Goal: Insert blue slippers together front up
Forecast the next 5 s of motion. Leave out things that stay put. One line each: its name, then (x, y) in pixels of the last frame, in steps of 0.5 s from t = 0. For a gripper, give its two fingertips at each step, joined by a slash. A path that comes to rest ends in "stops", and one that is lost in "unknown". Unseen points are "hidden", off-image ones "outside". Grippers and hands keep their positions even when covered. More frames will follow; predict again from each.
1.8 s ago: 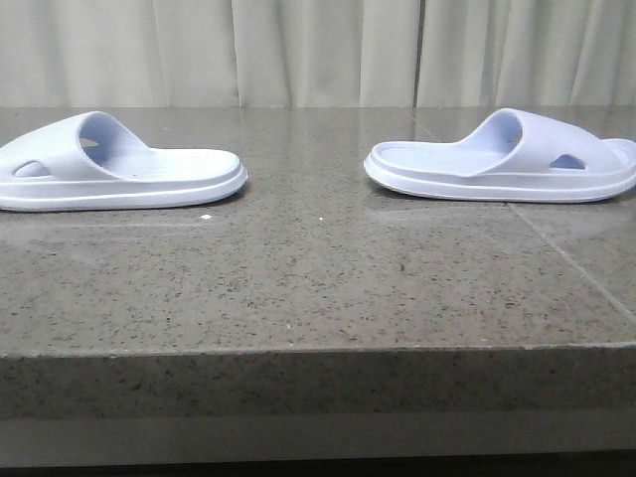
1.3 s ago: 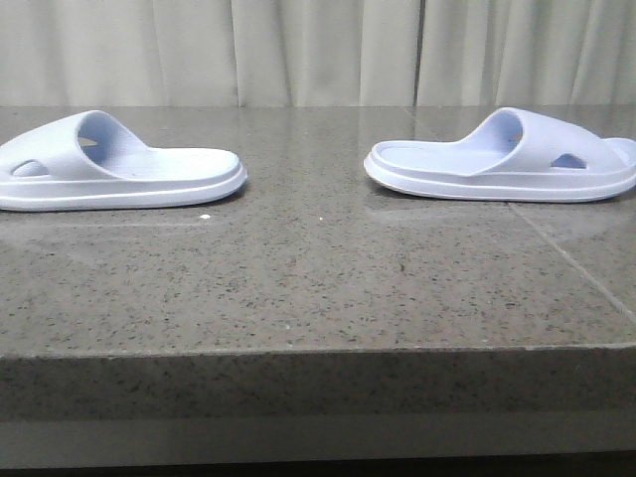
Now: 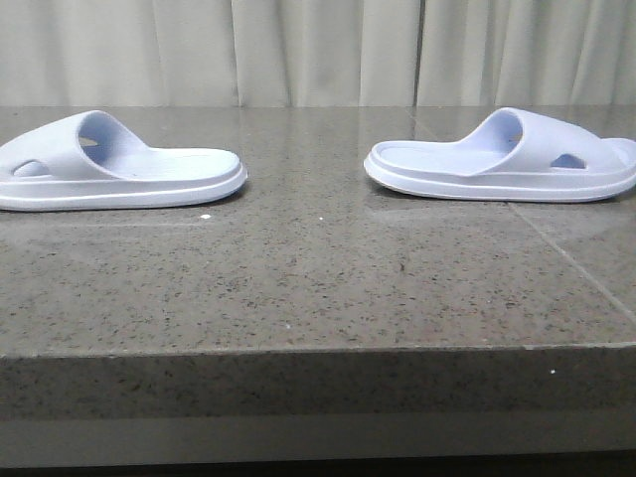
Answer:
pale blue slipper: (111, 171) (111, 171) (111, 171) (111, 171) (114, 170) (127, 170) (134, 142) (148, 159) (155, 172) stops
left gripper: outside outside outside outside (16, 141)/(0, 187) (17, 152)/(0, 180) (23, 84)/(0, 113) (17, 87)/(0, 118) (13, 97)/(0, 128) stops

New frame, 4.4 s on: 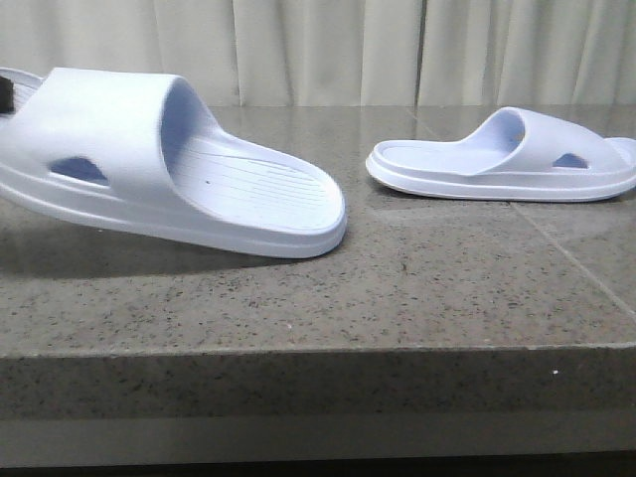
pale blue slipper: (155, 172) (155, 172) (155, 172) (155, 172) (218, 180) (255, 189) (252, 200) (250, 210) (259, 208) (271, 204) (276, 201)
pale blue slipper: (509, 163) (509, 163) (509, 163) (504, 162) (549, 88) (535, 66) (436, 119) (344, 168) (360, 165) (378, 160) (383, 157)
left gripper: (13, 97)/(0, 129) (13, 97)/(0, 129) (13, 97)/(0, 129) (13, 97)/(0, 129) (85, 124)/(62, 148) (128, 149)/(99, 167) (126, 170)/(99, 188) (124, 189)/(98, 207) (131, 186)/(105, 204) (144, 179)/(115, 197) (149, 176)/(121, 195)
right gripper: outside outside (602, 144)/(634, 189) (607, 147)/(634, 171) outside outside outside (449, 149)/(479, 164) (458, 135)/(491, 176) (587, 103)/(610, 154) (616, 94)/(634, 148)

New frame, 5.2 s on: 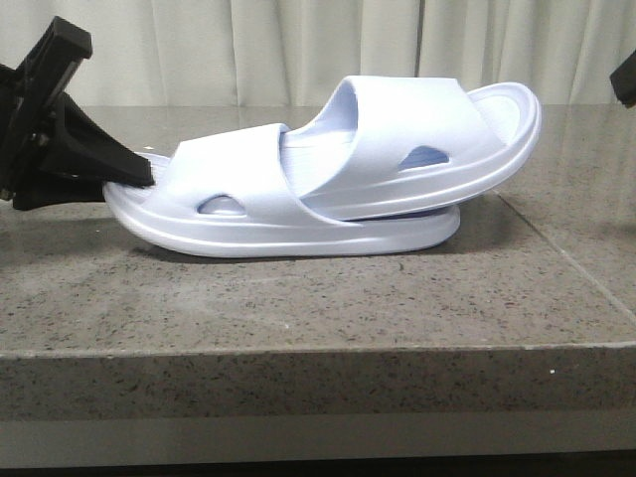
left gripper: (151, 175)/(122, 195) (122, 138)/(66, 177) outside outside outside outside outside outside outside outside outside

